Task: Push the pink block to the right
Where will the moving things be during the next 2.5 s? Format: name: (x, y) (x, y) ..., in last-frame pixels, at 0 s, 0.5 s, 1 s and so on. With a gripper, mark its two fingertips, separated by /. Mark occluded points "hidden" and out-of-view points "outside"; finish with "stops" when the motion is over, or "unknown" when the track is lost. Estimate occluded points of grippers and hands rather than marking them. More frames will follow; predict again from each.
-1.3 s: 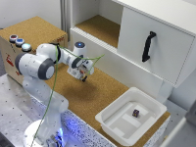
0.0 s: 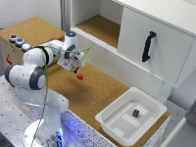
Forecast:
gripper: (78, 68)/(69, 63) (71, 65)/(62, 61) (70, 66)/(64, 63) (71, 67)/(70, 67) (76, 70)/(76, 70) (81, 72)/(81, 72)

